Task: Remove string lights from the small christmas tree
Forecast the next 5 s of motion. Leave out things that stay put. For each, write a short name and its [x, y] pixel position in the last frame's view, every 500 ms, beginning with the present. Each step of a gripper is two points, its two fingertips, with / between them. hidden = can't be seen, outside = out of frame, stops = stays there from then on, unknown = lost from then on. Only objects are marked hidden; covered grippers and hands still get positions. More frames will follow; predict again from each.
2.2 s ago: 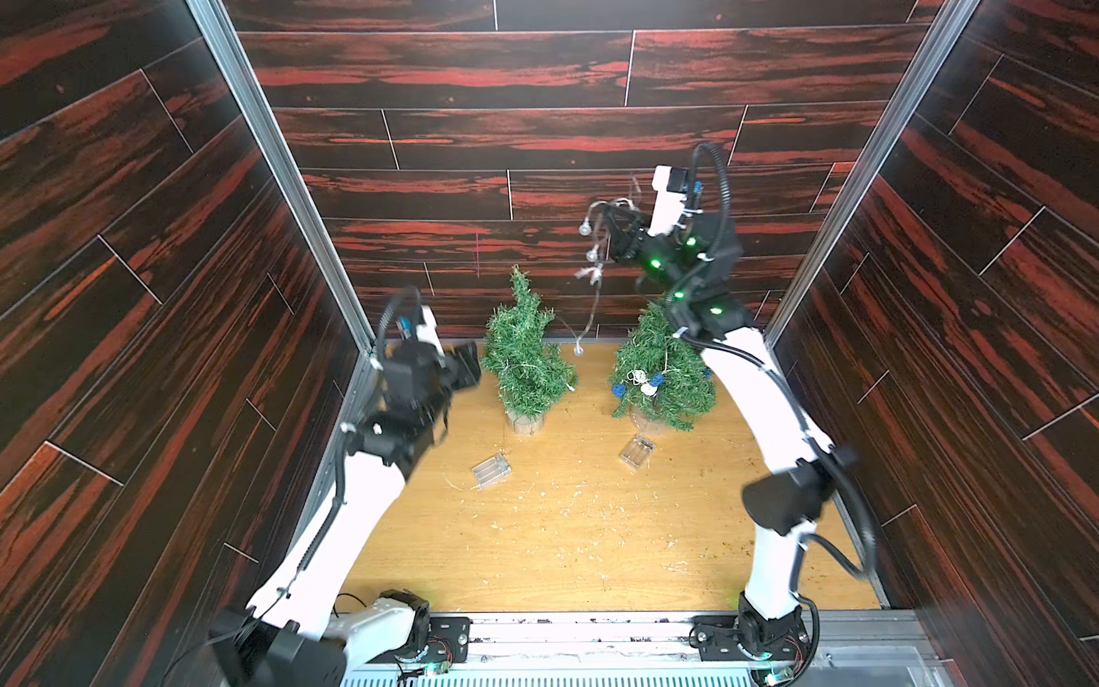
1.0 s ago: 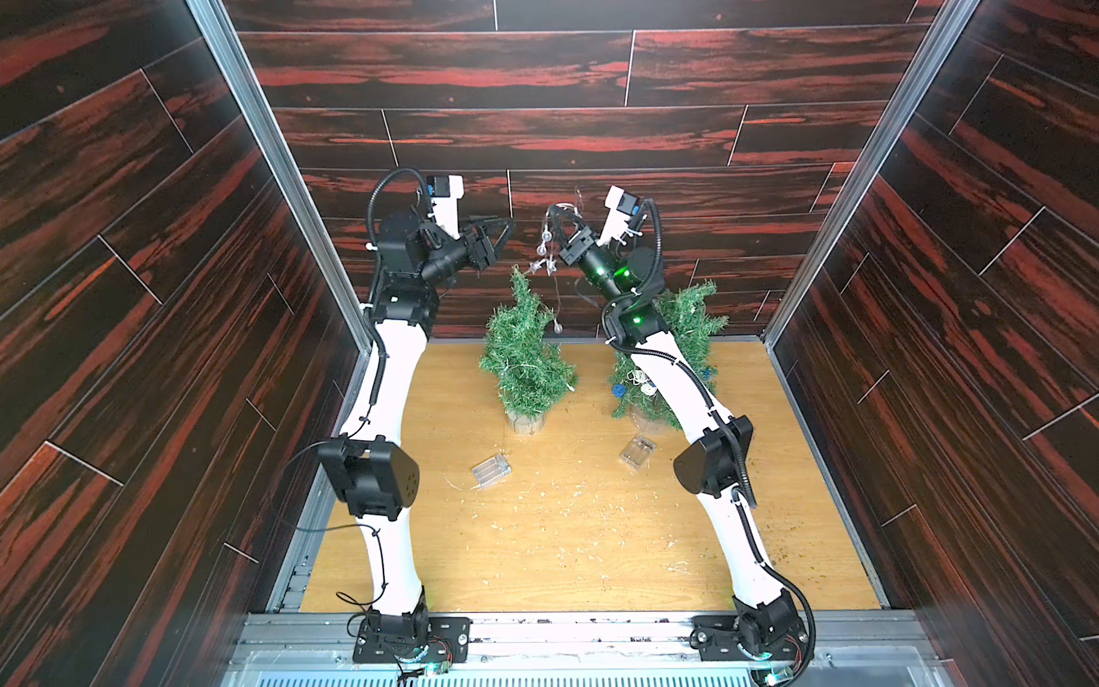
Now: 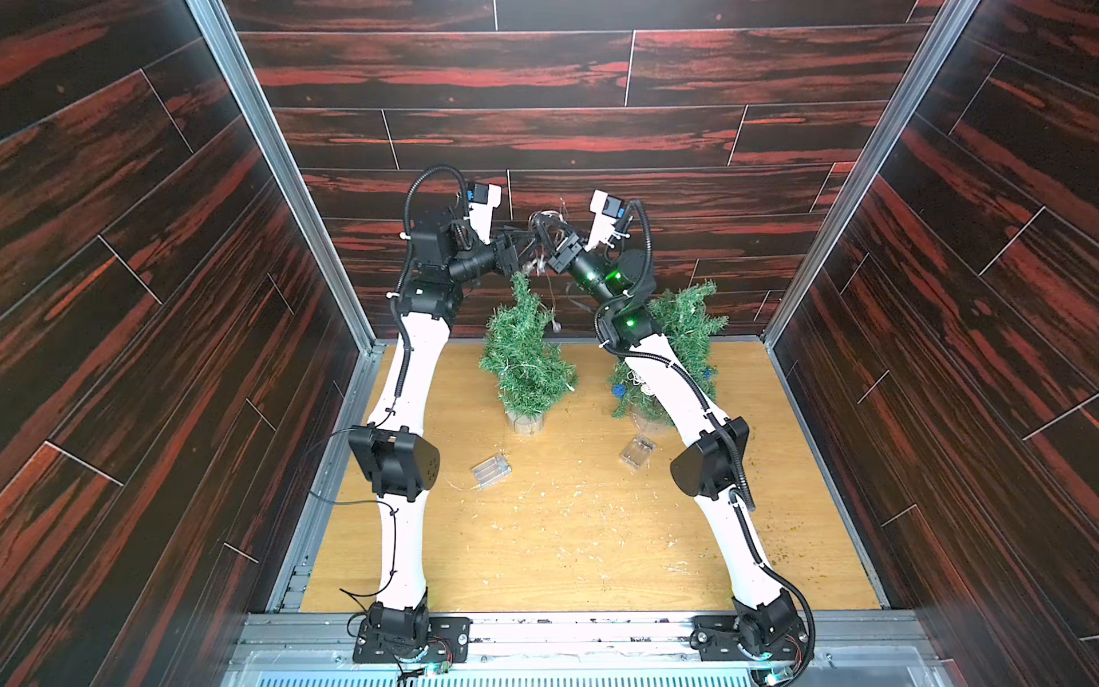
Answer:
star string lights: [539, 268] [538, 272] [526, 275] [510, 269] [518, 271] [512, 283] [505, 293] [499, 295] [498, 295] [481, 289] [459, 282]
small green christmas tree: [525, 359] [525, 359] [524, 356] [525, 342] [535, 339] stops
robot's left gripper: [530, 232]/[540, 235] [534, 231]/[538, 232] [514, 233]/[518, 233] [499, 227]/[503, 227] [508, 230]/[512, 229] [505, 237]/[509, 236] [493, 248]/[498, 247] [489, 248]/[494, 248] [487, 247]/[492, 247] [462, 236]/[468, 235] [435, 219]/[442, 218]
robot's right gripper: [537, 216]/[537, 216] [532, 221]/[532, 221] [528, 232]/[533, 231] [541, 232]/[548, 231] [552, 275]/[561, 273] [548, 399]/[560, 393] [541, 427]/[557, 424] [545, 399]/[565, 401] stops

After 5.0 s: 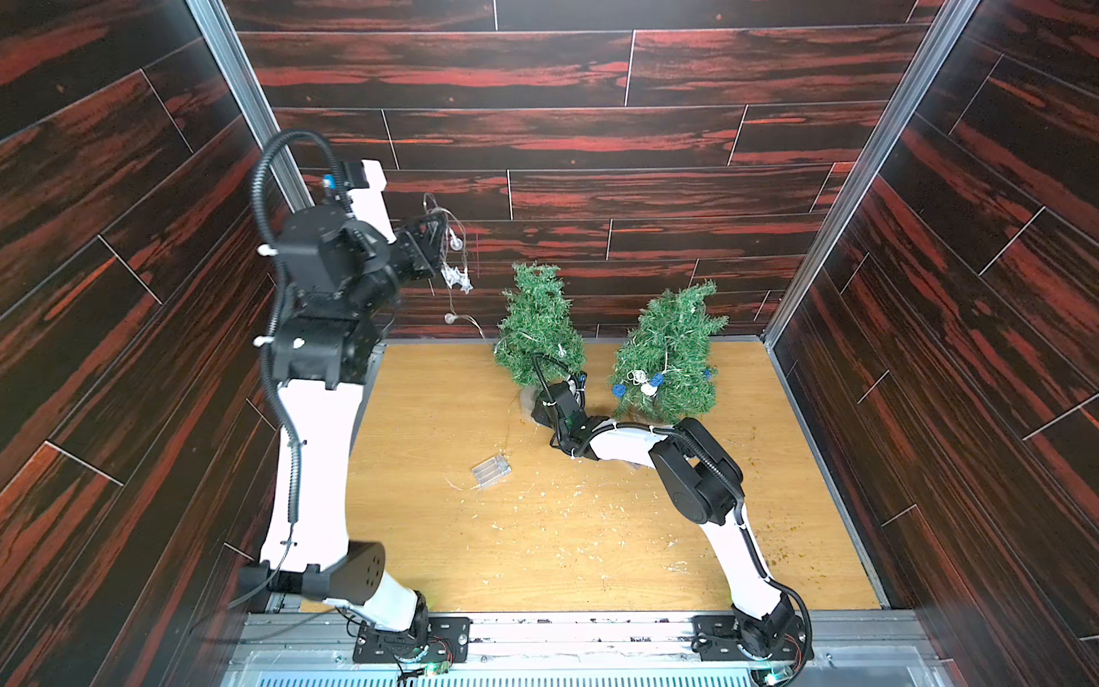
star string lights: [459, 282] [473, 289] [511, 307] [516, 315] [507, 320] [501, 325] [498, 328] [501, 330] [519, 325] [551, 325] [541, 289]
robot's left gripper: [435, 219]/[442, 218] [440, 216]/[445, 214] [496, 238]/[501, 237] [514, 253]/[520, 252] [497, 254]/[503, 254] [490, 262]/[497, 262] [487, 265]/[493, 265] [490, 265]/[497, 264] [512, 265]/[518, 265] [542, 269]/[548, 269] [535, 220]/[543, 220]
robot's right gripper: [540, 399]/[560, 408] [541, 413]/[562, 417] [549, 405]/[572, 404] [552, 394]/[564, 396] [515, 363]/[527, 372] [496, 344]/[509, 355] [502, 367]/[508, 372] [527, 371]/[527, 371] [584, 345]/[584, 345] [606, 296]/[606, 296] [592, 246]/[592, 246]

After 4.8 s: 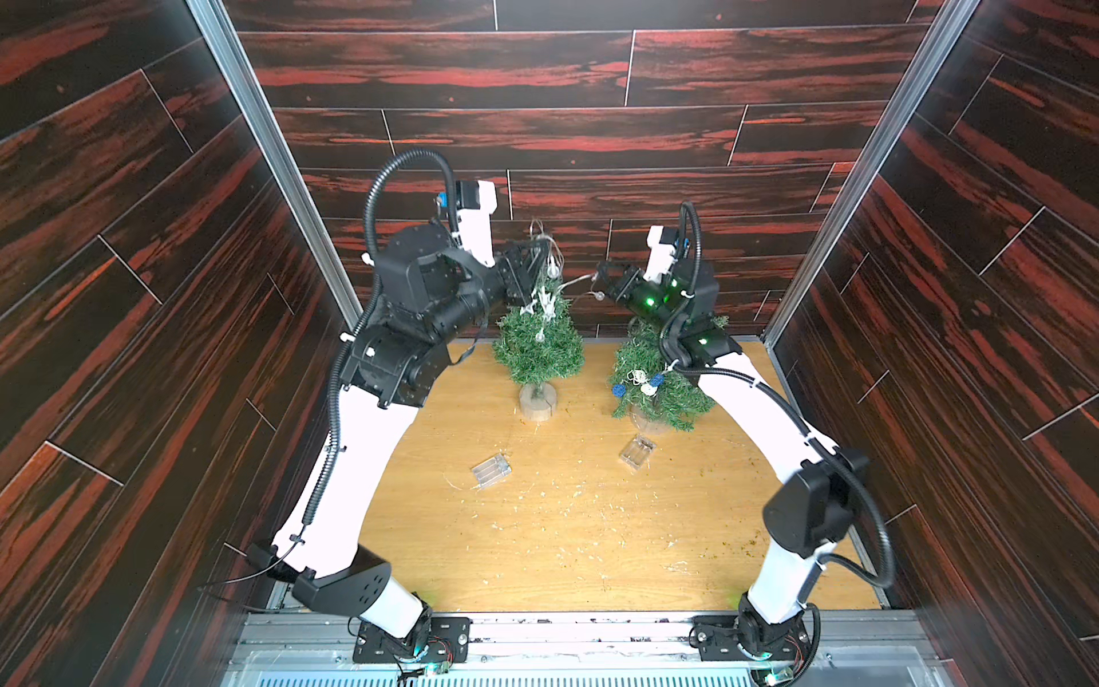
star string lights: [546, 306] [533, 263] [508, 260] [483, 272] [474, 275] [457, 287] [381, 328] [395, 369] [443, 381] [464, 436] [472, 445]
robot's left gripper: [540, 244]/[546, 244] [515, 175]/[523, 175] [469, 161]/[476, 159] [429, 164]/[436, 162] [399, 204]/[405, 201] [374, 243]/[380, 240] [334, 263]/[340, 258] [346, 307]/[351, 303] [425, 333]/[431, 330] [471, 410]/[477, 407] [507, 433]/[512, 432]
robot's right gripper: [600, 264]/[600, 264] [581, 225]/[581, 225] [570, 211]/[570, 211] [552, 229]/[552, 229] [544, 249]/[548, 255] [545, 247]/[554, 259] [545, 248]/[554, 259] [553, 227]/[562, 237] [562, 251]/[585, 258] [618, 345]/[654, 346] [628, 418]/[661, 417]

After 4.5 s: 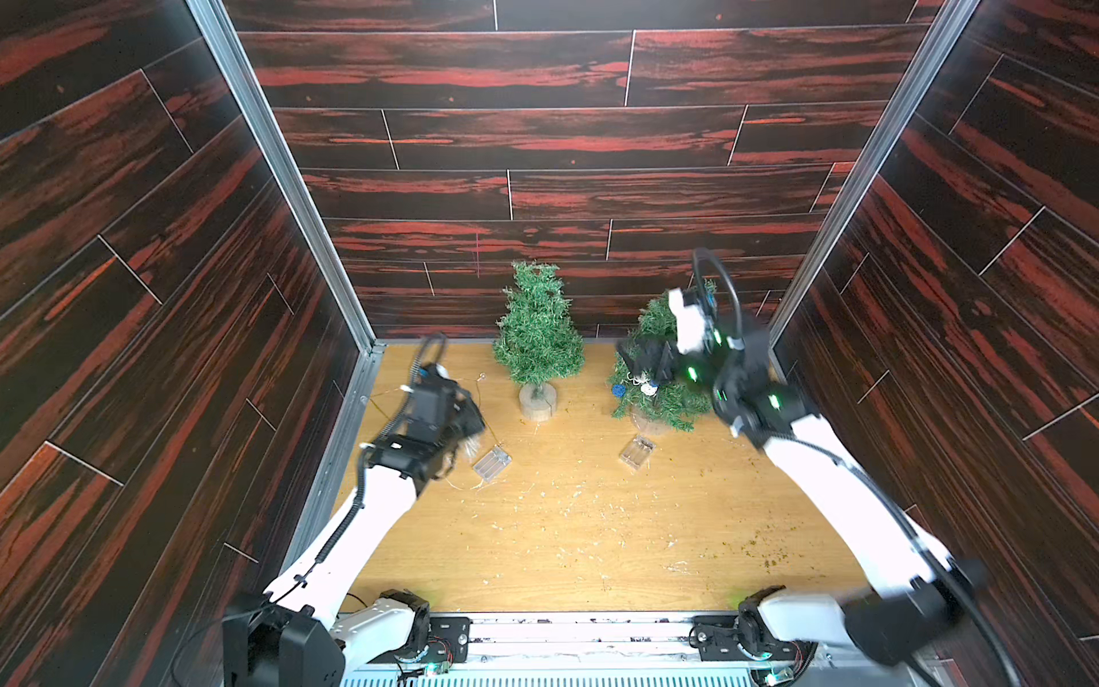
star string lights: [464, 436] [472, 445] [481, 453] [488, 460] stops
robot's left gripper: [471, 410]/[477, 407] [507, 433]/[512, 432] [442, 437]/[463, 429] [393, 423]/[407, 411] [384, 423]/[397, 410] [404, 412]/[406, 409] [472, 415]/[475, 412] [510, 436]/[513, 432] [489, 400]/[494, 397] [524, 401]/[531, 400] [535, 384]/[543, 384]
robot's right gripper: [618, 345]/[653, 345] [628, 418]/[661, 417] [626, 426]/[659, 425] [628, 423]/[661, 422] [625, 426]/[658, 425] [623, 425]/[657, 424] [623, 425]/[657, 424] [623, 425]/[657, 424] [627, 423]/[662, 423] [630, 421]/[665, 423] [635, 424]/[671, 426]

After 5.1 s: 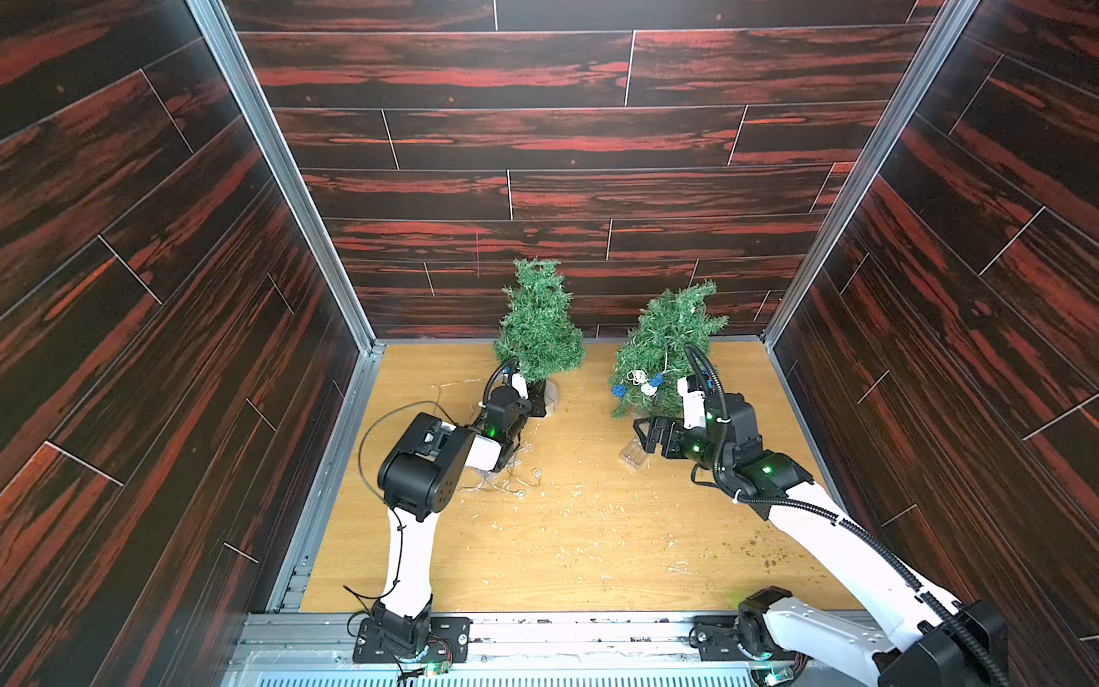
robot's left gripper: [538, 380]/[546, 380] [541, 371]/[543, 371] [544, 378]/[546, 379] [534, 389]/[535, 390] [517, 394]/[517, 394] [528, 406]/[540, 408] [575, 409]/[586, 411] [572, 401]/[583, 400] [548, 412]/[559, 410] [526, 410]/[536, 407] [534, 423]/[545, 420]
robot's right gripper: [635, 424]/[672, 426] [637, 422]/[674, 423] [640, 420]/[677, 422] [643, 418]/[681, 419] [645, 418]/[683, 420] [645, 418]/[683, 420] [646, 418]/[683, 420] [651, 416]/[688, 418] [650, 416]/[687, 418] [651, 418]/[688, 419] [660, 434]/[697, 436]

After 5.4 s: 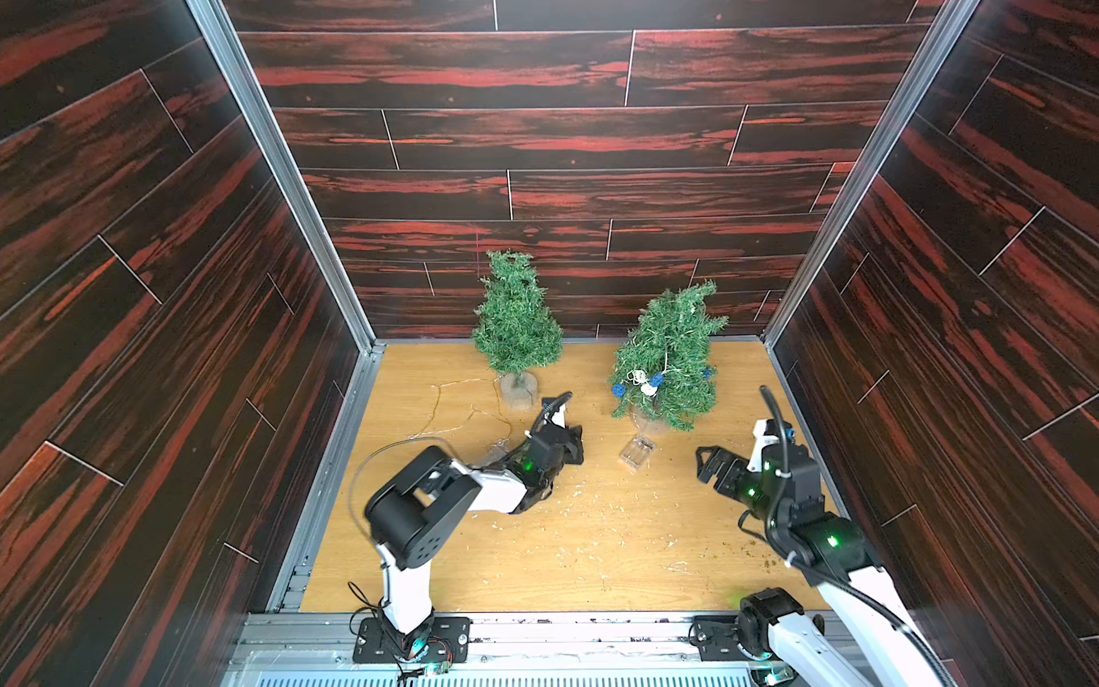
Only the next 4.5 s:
robot's left gripper: [570, 427]/[581, 428] [597, 392]/[608, 395] [638, 366]/[646, 370] [652, 381]/[662, 387] [650, 378]/[661, 383] [608, 402]/[620, 407] [624, 379]/[635, 382] [642, 382]/[653, 385] [651, 389]/[660, 392] [613, 386]/[622, 387]
robot's right gripper: [699, 450]/[739, 468] [727, 414]/[747, 440] [723, 403]/[738, 423] [717, 405]/[729, 423] [716, 407]/[727, 425] stops

